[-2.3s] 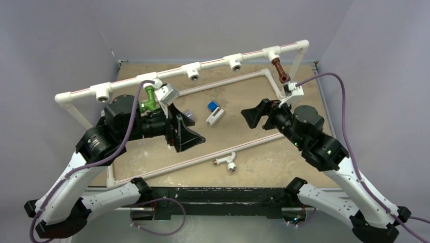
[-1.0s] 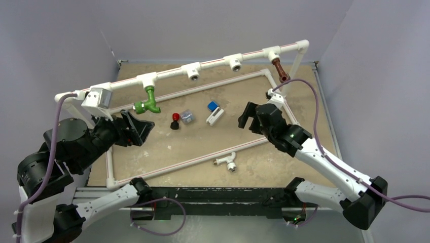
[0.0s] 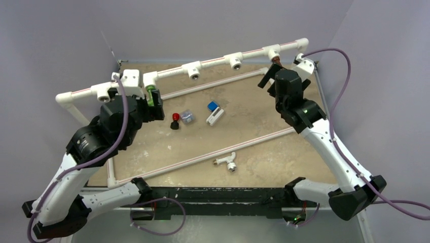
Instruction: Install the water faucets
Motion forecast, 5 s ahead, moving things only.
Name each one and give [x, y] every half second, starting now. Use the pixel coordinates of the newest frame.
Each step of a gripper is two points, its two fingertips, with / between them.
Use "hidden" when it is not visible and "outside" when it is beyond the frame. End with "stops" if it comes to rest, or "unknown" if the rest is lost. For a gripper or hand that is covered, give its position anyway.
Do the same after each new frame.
white pipe frame: [189, 105] [189, 103] [195, 97] [207, 91] [219, 89] [228, 93] [232, 97] [232, 96] [233, 94] stops
green faucet: [148, 102] hidden hidden [174, 81] [192, 76] [209, 84] [216, 92] [214, 90] [212, 85] [209, 81] [208, 79]
brown faucet: [282, 70] [282, 69] [288, 63] [296, 58] hidden hidden hidden hidden hidden [327, 54] [327, 54]
robot's left gripper: [137, 99]/[162, 99] [148, 88]/[170, 89] [158, 78]/[167, 78] [175, 69]/[182, 69] [192, 66]/[199, 66] [209, 73]/[214, 74] [211, 80]/[215, 82] [207, 75]/[212, 75] [204, 68]/[212, 69] [200, 70]/[210, 72] [186, 76]/[198, 79]
robot's right gripper: [267, 76]/[287, 87] [275, 70]/[294, 80] [284, 72]/[292, 76] [299, 66]/[303, 69] [309, 58]/[315, 62] [318, 56]/[325, 62] [309, 55]/[323, 67] [290, 68]/[305, 80] [266, 86]/[282, 95] [249, 102]/[265, 108] [238, 126]/[254, 129]

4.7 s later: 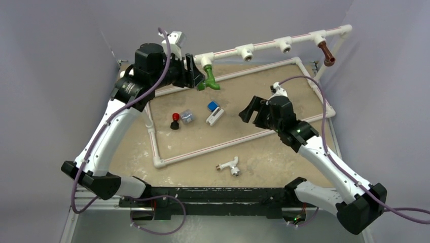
white faucet with chrome knob: [230, 166] [230, 166] [230, 166] [230, 166] [230, 166] [228, 165] [215, 160] [207, 159] [204, 160] stops
robot's left gripper: [193, 73]/[204, 76] [178, 81]/[191, 85] [178, 107]/[188, 114] [176, 122]/[184, 130] [175, 131]/[183, 138] [174, 141]/[183, 146] [185, 159]/[192, 160] [192, 167]/[199, 165] [195, 169]/[199, 167] stops
robot's right gripper: [241, 113]/[257, 118] [233, 135]/[249, 138] [228, 160]/[244, 160] [230, 170]/[243, 168] [232, 171]/[239, 169] [229, 171]/[237, 169] [217, 167]/[224, 165] [208, 165]/[215, 162] [205, 168]/[211, 165] [202, 168]/[209, 164] [200, 168]/[210, 163]

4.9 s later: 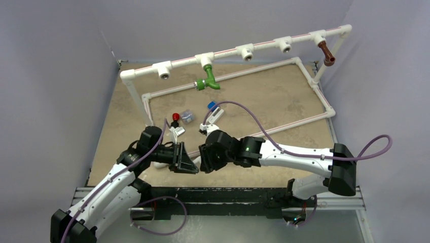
white faucet with chrome knob: [201, 162] [202, 162] [203, 159] [204, 153] [203, 149] [202, 149] [201, 151] [200, 153] [199, 158] stops
robot's left gripper: [196, 171]/[198, 169] [197, 172]/[198, 170] [197, 170]/[198, 169] [196, 164]/[195, 164] [195, 163]/[195, 163] [194, 164]/[193, 163] [193, 167]/[192, 166] [191, 169]/[190, 168] stops
robot's right gripper: [202, 168]/[209, 164] [200, 170]/[213, 159] [206, 168]/[212, 148] [209, 169]/[209, 145] [211, 156]/[213, 136] [208, 158]/[209, 143] [203, 149]/[205, 139] [199, 146]/[201, 139] [200, 145]/[200, 144] stops

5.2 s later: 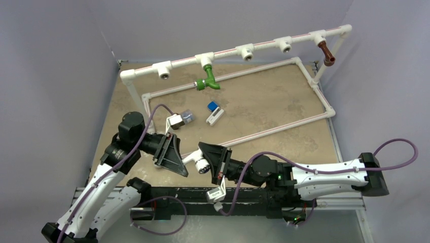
white faucet with chrome knob: [197, 159] [197, 159] [193, 160] [189, 162] [191, 154] [184, 155] [182, 156] [184, 157] [186, 158] stops
robot's left gripper: [188, 173]/[187, 172] [192, 165]/[191, 165] [185, 149]/[187, 154] [174, 143]/[179, 152] [172, 148]/[178, 159] [176, 152]/[181, 162] [178, 155]/[181, 162] [180, 158]/[182, 162] [181, 161]/[182, 166] stops
robot's right gripper: [198, 146]/[198, 145] [200, 148]/[200, 146] [199, 151]/[199, 148] [194, 167]/[195, 163] [198, 166]/[198, 163] [189, 164]/[189, 161] [189, 166]/[189, 163] [191, 166]/[191, 164] [193, 167]/[193, 164] [194, 167]/[194, 164] [195, 170]/[196, 162]

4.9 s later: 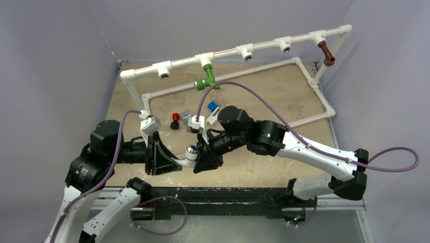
white faucet with chrome knob: [187, 159] [188, 159] [186, 154] [184, 150] [184, 148] [184, 148] [185, 147] [186, 146] [200, 123] [207, 107] [193, 104]
robot's left gripper: [181, 162]/[182, 167] [181, 162]/[182, 167] [180, 158]/[180, 162] [180, 154]/[180, 157] [180, 152]/[180, 156] [180, 152]/[180, 156] [180, 152]/[180, 155] [180, 148]/[182, 154] [167, 121]/[175, 126] [157, 70]/[170, 71] [140, 41]/[148, 41]
robot's right gripper: [194, 168]/[194, 165] [197, 173]/[197, 158] [195, 163]/[193, 151] [190, 159]/[189, 148] [189, 156]/[188, 149] [188, 155]/[188, 149] [188, 154]/[188, 152] [190, 152]/[190, 149] [203, 132]/[204, 129] [211, 111]/[214, 109] [200, 109]/[202, 105]

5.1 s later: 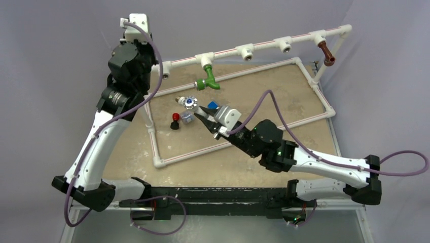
white faucet with chrome knob: [190, 105] [182, 106] [179, 105] [181, 104] [180, 104] [177, 105] [173, 103] [171, 102] stops
green faucet: [208, 79] [208, 79] [208, 79] [209, 81] [211, 86] stops
robot's left gripper: [141, 39]/[147, 39] [131, 43]/[132, 43] [133, 52]/[134, 52] [136, 56]/[137, 55] [137, 63]/[138, 63] stops
robot's right gripper: [196, 111]/[198, 107] [187, 113]/[190, 109] [185, 112]/[187, 109] [186, 111]/[189, 107] [185, 110]/[188, 108] [180, 113]/[183, 110] [177, 110]/[180, 107] [176, 109]/[179, 107] [172, 107]/[175, 105] [171, 108]/[174, 106] [175, 105]/[178, 102]

